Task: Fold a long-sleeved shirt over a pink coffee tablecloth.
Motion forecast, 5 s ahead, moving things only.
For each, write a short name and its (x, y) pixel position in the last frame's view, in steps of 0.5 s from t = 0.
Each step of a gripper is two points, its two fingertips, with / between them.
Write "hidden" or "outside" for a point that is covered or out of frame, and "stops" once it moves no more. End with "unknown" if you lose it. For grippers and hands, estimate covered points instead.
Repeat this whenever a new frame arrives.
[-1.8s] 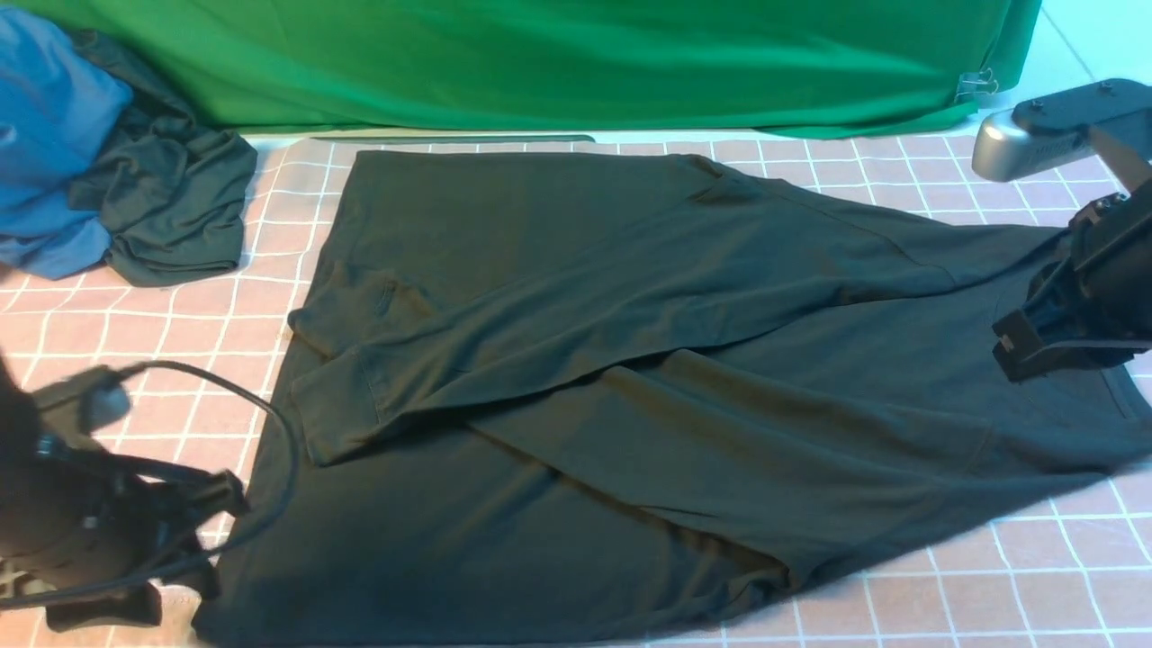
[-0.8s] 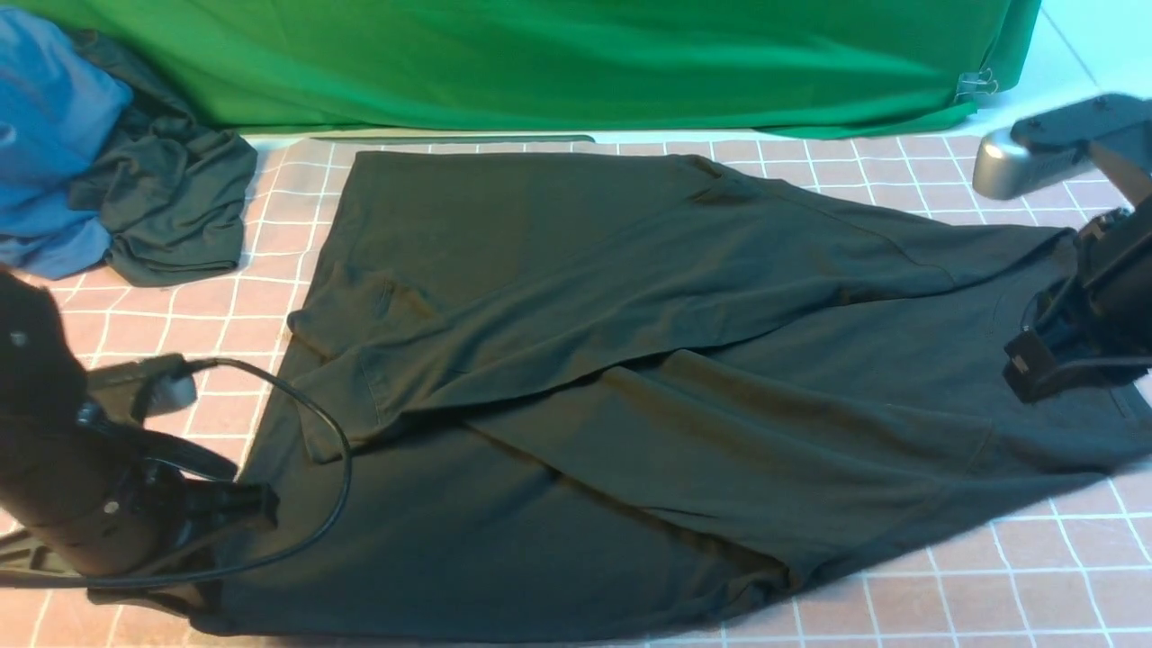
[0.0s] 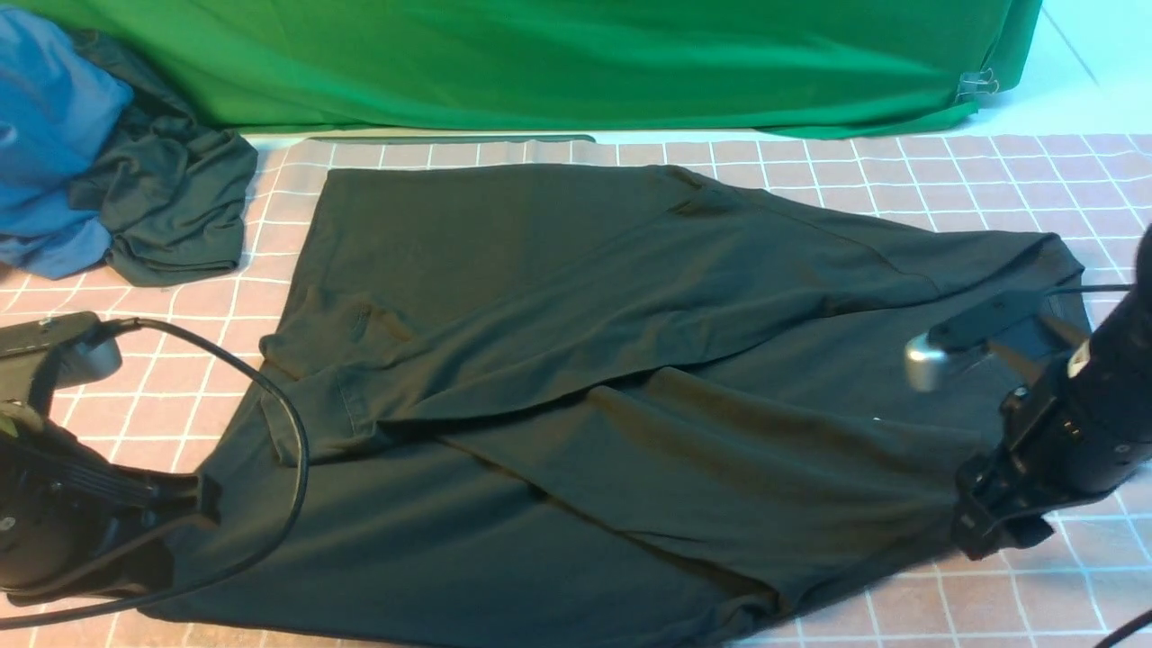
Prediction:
dark long-sleeved shirt: (617, 409) (620, 410) (622, 412) (629, 404) (627, 411) (626, 419) (626, 419) (626, 418) (629, 414) (652, 378) (649, 339)
robot's left gripper: (145, 575)/(150, 574) (149, 571)/(155, 570) (152, 569)/(158, 568) (147, 532)/(152, 530) (138, 553)/(144, 552) (145, 553)/(150, 552) (149, 544)/(155, 543) (151, 540)/(156, 539) (154, 534)/(160, 532) (167, 456)/(173, 455) (239, 319)/(244, 317)
robot's right gripper: (964, 544)/(1020, 508) (921, 539)/(966, 491) (955, 540)/(959, 534) (999, 499)/(1004, 493) (1010, 513)/(1016, 507) (969, 557)/(1049, 535) (883, 590)/(975, 600) (859, 557)/(945, 574) (879, 548)/(907, 553) (920, 480)/(930, 481) (921, 350)/(931, 351)

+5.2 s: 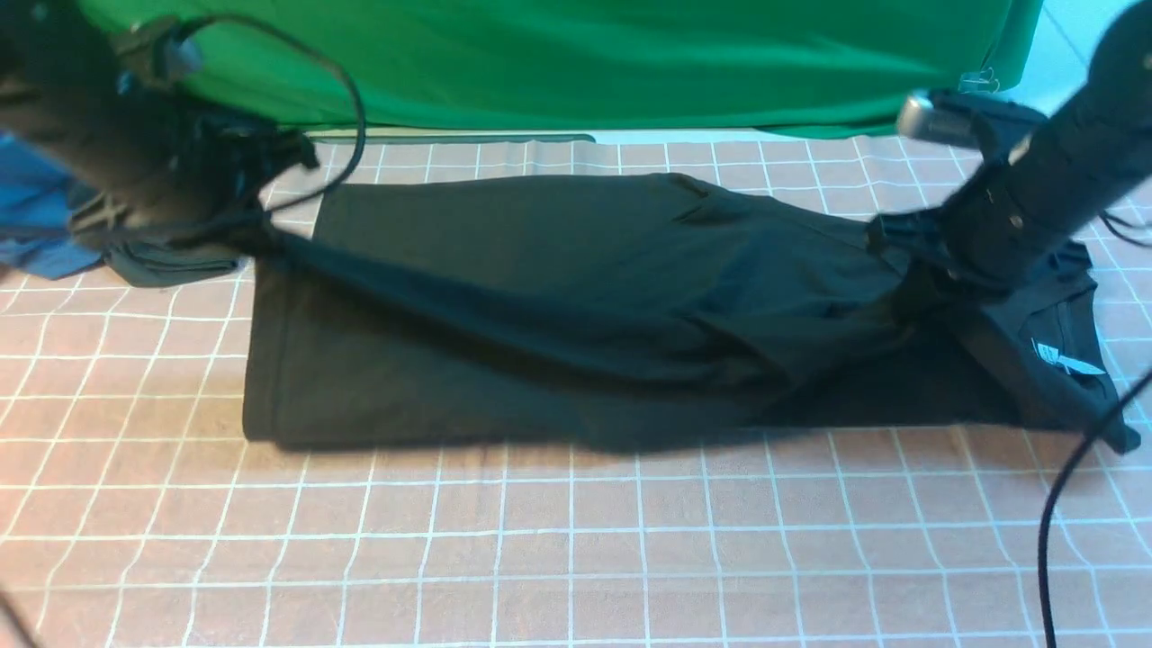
dark long-sleeved shirt: (648, 324) (644, 288) (650, 271) stops
robot's left gripper: (266, 245)/(270, 244) (320, 161)/(324, 160) (332, 134)/(335, 132) (327, 130)/(338, 125) (321, 146)/(353, 131) (423, 189)/(425, 189) (455, 194)/(456, 193) (456, 202)/(457, 201) (456, 202)/(458, 201) (454, 208)/(456, 208) (449, 194)/(450, 194)
robot's right gripper: (900, 315)/(909, 316) (860, 225)/(868, 227) (838, 195)/(846, 196) (822, 172)/(852, 176) (778, 177)/(783, 175) (712, 244)/(715, 243) (713, 166)/(716, 165) (724, 225)/(727, 224) (690, 148)/(693, 147) (733, 190)/(736, 189) (759, 164)/(763, 163)

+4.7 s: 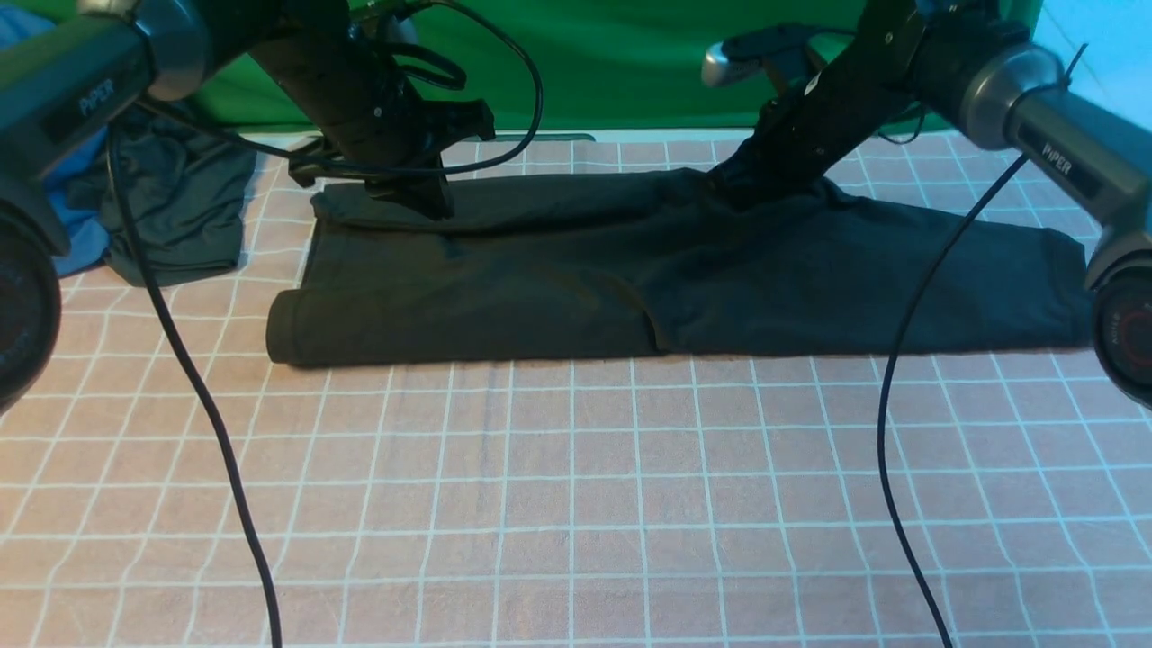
robot's left gripper: (446, 206)/(448, 206) (464, 205)/(466, 204) (492, 231)/(494, 231) (491, 174)/(493, 174) (528, 223)/(530, 223) (509, 180)/(510, 179) (455, 153)/(457, 152) (287, 229)/(289, 228) (272, 309)/(294, 303) (274, 348)/(347, 329) (289, 343)/(297, 342)
robot's right gripper: (733, 199)/(736, 197) (800, 144)/(803, 143) (807, 32)/(810, 31) (772, 37)/(776, 36) (770, 38)/(774, 37) (770, 38)/(774, 37) (805, 41)/(809, 40) (992, 73)/(997, 72) (1006, 227)/(1010, 226) (1002, 217)/(1006, 216) (1084, 215)/(1090, 214)

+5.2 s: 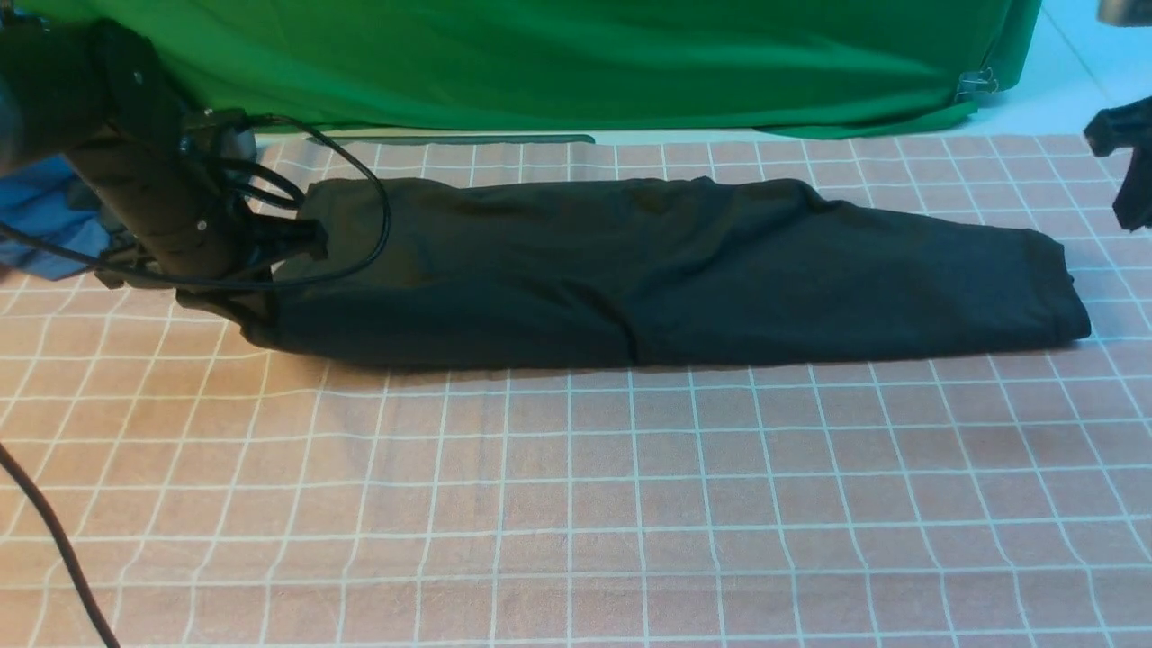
dark long-sleeved shirt: (643, 277) (643, 277) (643, 277) (643, 333) (616, 491) (611, 517) stops
robot's left gripper: (261, 317)/(269, 316) (256, 314)/(264, 313) (256, 314)/(265, 313) (220, 353)/(229, 352) (139, 526)/(151, 523) (108, 596)/(142, 587) (164, 451)/(215, 432) (437, 503)/(439, 503) (392, 584)/(394, 584) (308, 513)/(310, 513) (242, 510)/(245, 509)
robot's right gripper: (1117, 215)/(1137, 215) (1043, 295)/(1117, 297) (1024, 329)/(1069, 331) (1110, 363)/(1120, 363) outside outside (1096, 415)/(1105, 415) (802, 425)/(806, 424) (866, 394)/(870, 393) outside outside

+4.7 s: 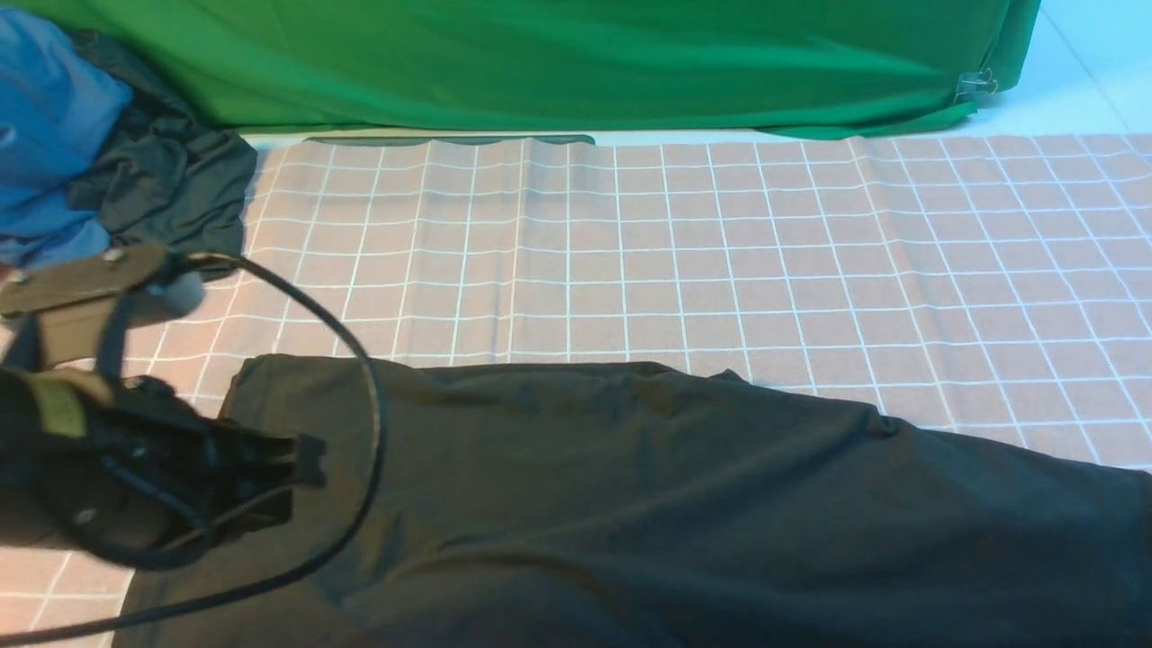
dark long-sleeved shirt: (608, 522) (608, 522) (611, 521) (633, 507) (622, 485) (536, 484) (483, 499) (446, 502) (437, 509) stops
robot's left gripper: (275, 501)/(277, 501) (242, 512)/(244, 512) (243, 516)/(245, 516) (244, 518)/(246, 517) (239, 496)/(241, 496) (114, 449)/(117, 449) outside outside outside outside (71, 306)/(74, 305)
robot's right gripper: outside (1136, 542)/outside (1141, 572)/outside outside (1059, 283)/(1077, 284) (737, 252)/(754, 255) (476, 324)/(494, 329) (297, 345)/(316, 348) (228, 431)/(249, 432) (197, 429)/(261, 430) (472, 307)/(483, 303)

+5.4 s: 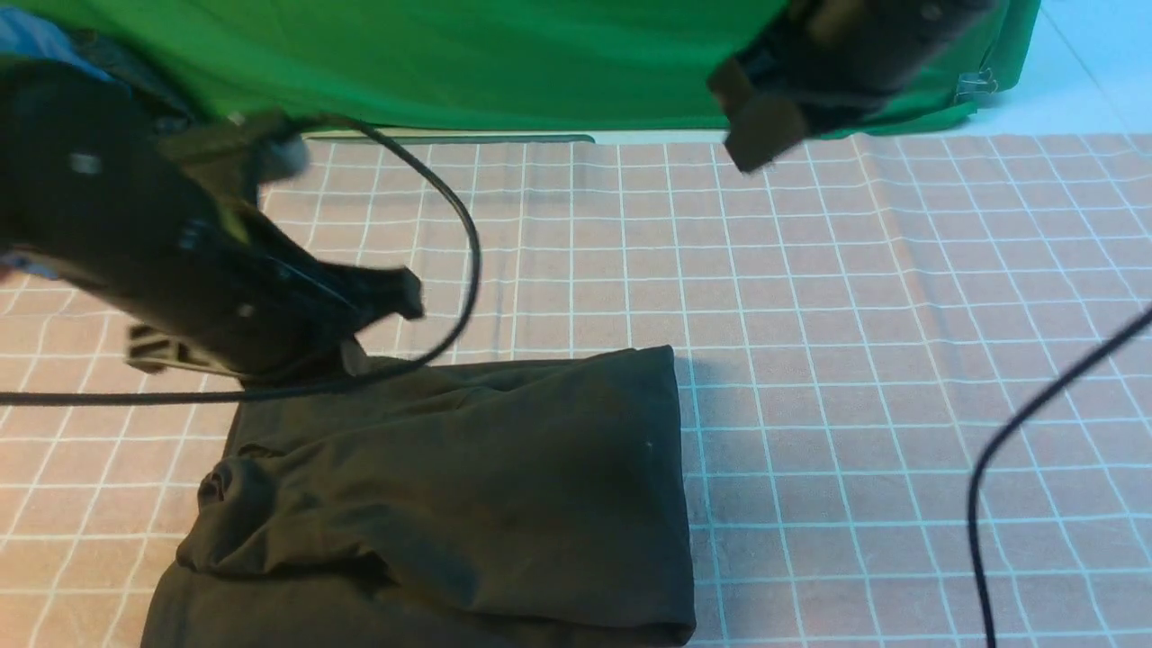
robot's left gripper: (347, 366)/(349, 365) (381, 570)/(383, 570) (357, 579)/(359, 579) (311, 509)/(313, 508) (210, 575)/(212, 574) (177, 405)/(179, 404) (197, 397)/(200, 396) (216, 386)/(290, 359) (255, 389)/(287, 381) (253, 355)/(261, 353) (253, 354)/(261, 353)
robot's right gripper: (732, 149)/(738, 147) (762, 233)/(767, 231) (755, 217)/(760, 214) (748, 218)/(753, 216) (743, 216)/(748, 214) (751, 213)/(756, 211) (761, 209)/(766, 207) (757, 199)/(761, 197) (752, 176)/(757, 174) (819, 207)/(836, 203) (658, 349)/(723, 337)

